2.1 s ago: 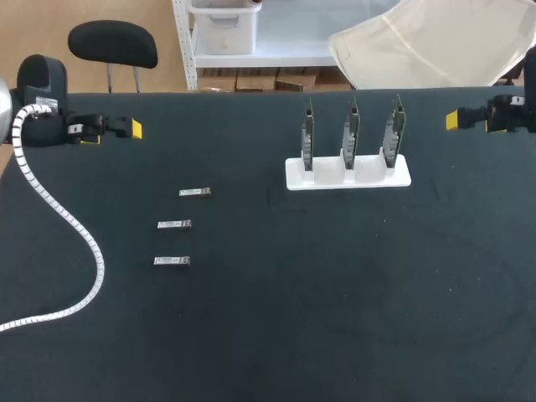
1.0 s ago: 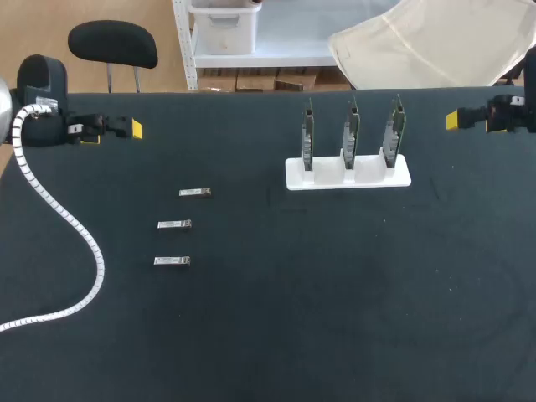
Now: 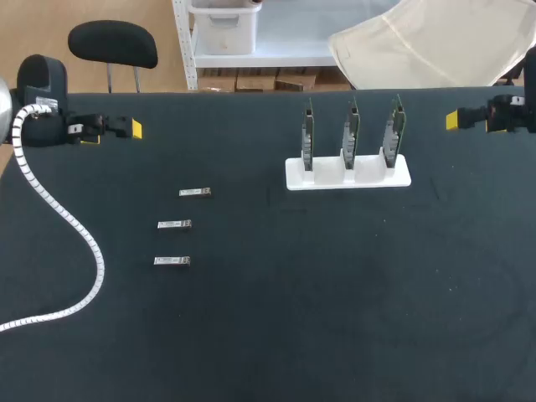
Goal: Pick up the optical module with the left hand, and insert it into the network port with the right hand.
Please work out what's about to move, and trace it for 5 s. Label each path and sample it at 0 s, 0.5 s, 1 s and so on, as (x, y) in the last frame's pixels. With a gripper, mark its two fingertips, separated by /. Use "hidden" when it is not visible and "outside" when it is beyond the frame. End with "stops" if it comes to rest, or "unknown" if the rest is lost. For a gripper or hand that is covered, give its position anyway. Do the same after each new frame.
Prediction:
robot's left gripper: (98, 138)/(137, 133) (100, 135)/(137, 141) (106, 130)/(133, 152) (108, 125)/(134, 143) (114, 117)/(136, 147) (140, 131)/(143, 171) (157, 145)/(158, 182) (163, 153)/(164, 191) (169, 156)/(172, 193) (177, 160)/(182, 197) (180, 165)/(185, 201)

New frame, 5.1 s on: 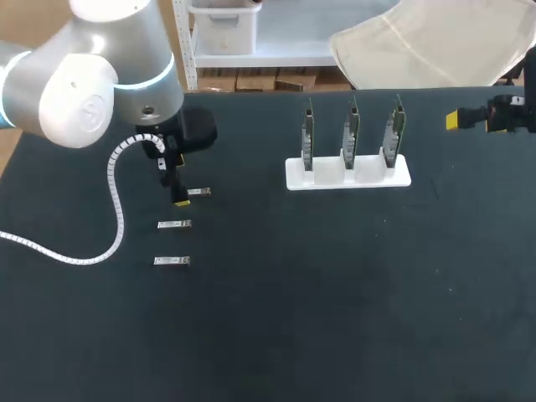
silver optical module: (195, 192) (195, 192) (195, 192) (195, 192) (195, 192) (195, 192) (194, 192) (198, 154) (189, 107) (186, 97) (221, 76)
robot's left gripper: (179, 166)/(183, 202) (181, 168)/(185, 204) (181, 173)/(184, 208) (182, 176)/(185, 211) (181, 178)/(185, 212) (182, 183)/(184, 207) (181, 195)/(182, 200) (184, 164)/(186, 169) (183, 108)/(184, 113) (177, 109)/(179, 113) (212, 83)/(214, 87)

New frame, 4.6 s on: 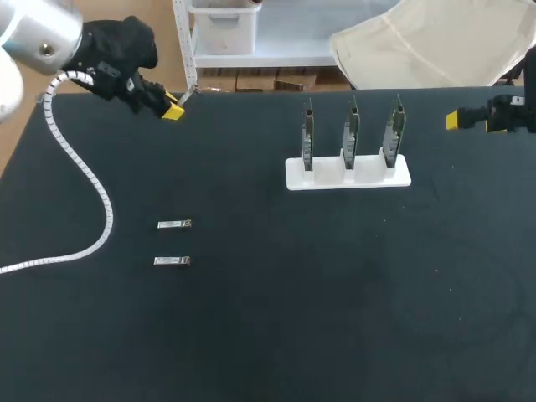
silver optical module: (186, 96) (229, 71) (263, 55) (281, 54) (290, 58) (298, 62) (306, 71) (309, 73) stops
robot's left gripper: (177, 109)/(179, 113) (224, 76)/(226, 81) (263, 70)/(263, 75) (279, 73)/(279, 77) (287, 70)/(287, 73) (298, 79)/(299, 83) (304, 85)/(305, 90) (308, 90)/(308, 94) (312, 87)/(312, 91) stops

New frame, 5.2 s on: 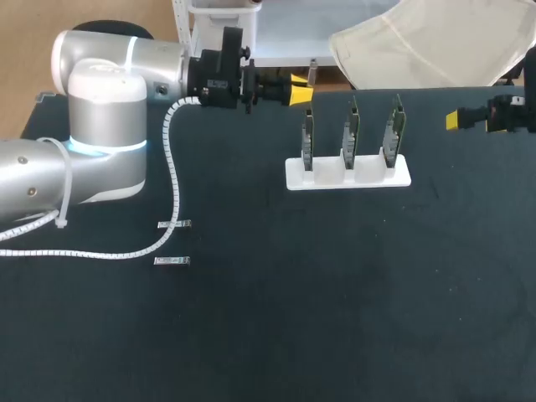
robot's right gripper: (450, 124)/(487, 127) (450, 124)/(487, 127) (450, 124)/(487, 127) (455, 111)/(489, 99) (423, 92)/(445, 72) (421, 90)/(436, 73) (402, 95)/(408, 69) (384, 95)/(380, 64) (358, 85)/(353, 56) (344, 78)/(335, 53) (339, 77)/(330, 53)

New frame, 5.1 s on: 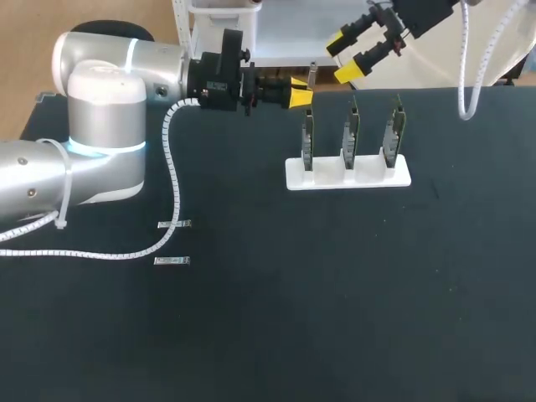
robot's left gripper: (310, 92)/(311, 95) (310, 92)/(311, 95) (310, 92)/(311, 95) (310, 92)/(311, 95) (310, 92)/(311, 95) (310, 92)/(311, 95) (310, 89)/(311, 98) (310, 81)/(311, 107) (298, 77)/(299, 108) (280, 103)/(283, 133) (282, 105)/(285, 135)
robot's right gripper: (338, 77)/(329, 53) (327, 83)/(321, 58) (317, 84)/(313, 57) (314, 83)/(308, 56) (313, 83)/(307, 56) (309, 75)/(307, 65) (310, 72)/(309, 68) (313, 71)/(312, 67) (316, 72)/(315, 67) stops

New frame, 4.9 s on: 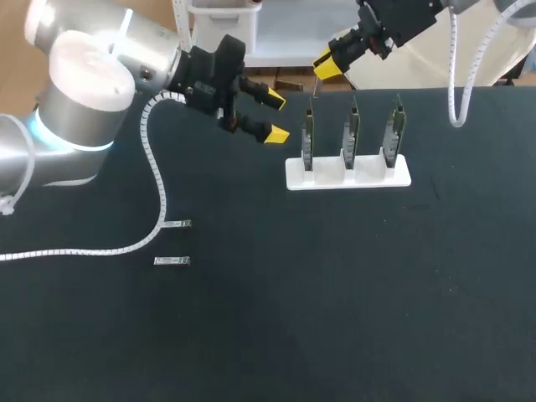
silver optical module: (318, 81) (322, 80) (322, 80) (317, 89) (312, 94) (311, 97) (310, 99) (310, 101) (311, 103) (310, 108) (309, 115)
robot's right gripper: (317, 72)/(316, 68) (320, 71)/(319, 66) (321, 72)/(319, 67) (315, 81)/(313, 76) (309, 87)/(308, 83) (309, 89)/(308, 84) (307, 91)/(306, 86) (307, 92)/(306, 87) (308, 96)/(307, 91) (309, 100)/(308, 95) (314, 106)/(310, 81)

